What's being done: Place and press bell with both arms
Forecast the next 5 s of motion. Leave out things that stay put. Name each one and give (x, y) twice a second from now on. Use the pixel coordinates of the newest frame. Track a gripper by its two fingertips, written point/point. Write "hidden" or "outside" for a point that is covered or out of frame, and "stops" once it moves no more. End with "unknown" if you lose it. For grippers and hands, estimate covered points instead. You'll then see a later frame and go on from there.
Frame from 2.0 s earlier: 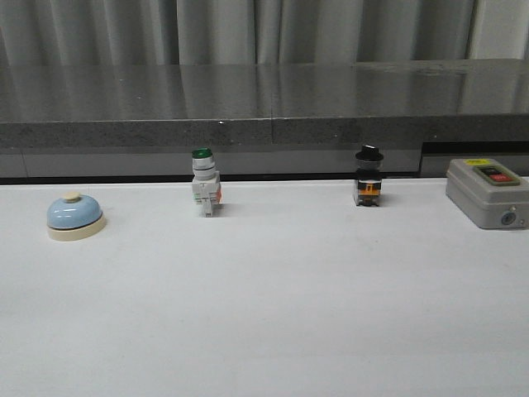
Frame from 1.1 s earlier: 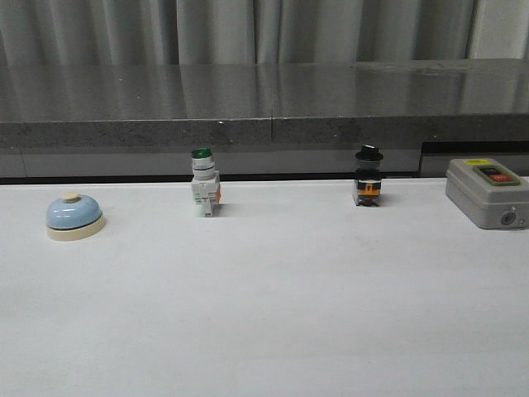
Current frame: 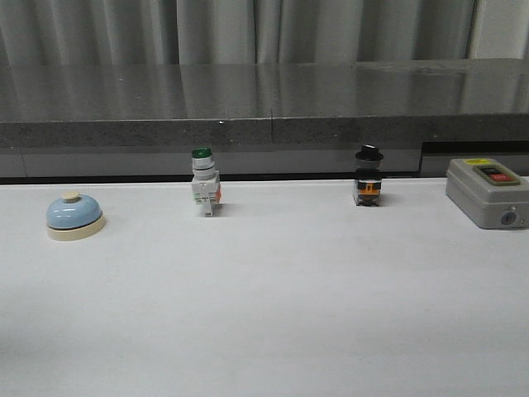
blue bell with cream base: (74, 218) (74, 218) (74, 218) (74, 218) (72, 217) (125, 185) (190, 145) (251, 168) (264, 205) (277, 242) (282, 256)
robot's left gripper: outside outside (12, 140)/(72, 136) (46, 202)/(101, 196) (50, 234)/(100, 229) (63, 205)/(101, 202) (139, 124)/(177, 123) (261, 213)/(301, 222) (264, 253)/(308, 267) (271, 225)/(314, 236) (238, 141)/(239, 141)

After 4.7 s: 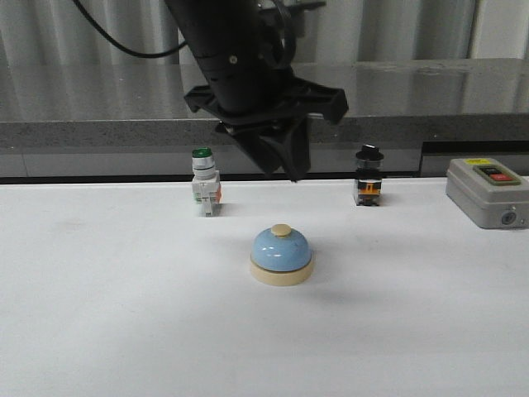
robot's left gripper: (280, 178)/(303, 181) (188, 117)/(188, 117) (4, 80)/(4, 80) outside outside stops

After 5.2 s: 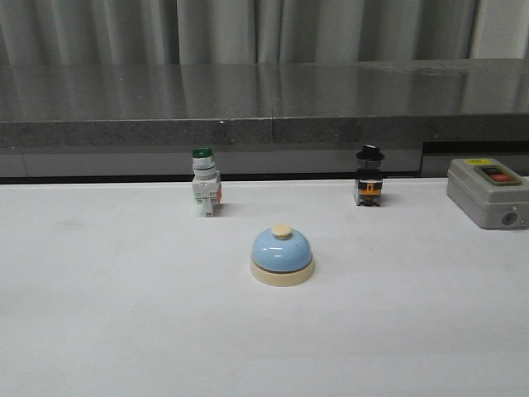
robot's right gripper: outside (496, 51)/(496, 51) (326, 156)/(326, 156) (277, 220)/(277, 220) (278, 209)/(278, 209) (371, 131)/(371, 131) (518, 98)/(518, 98) outside outside stops

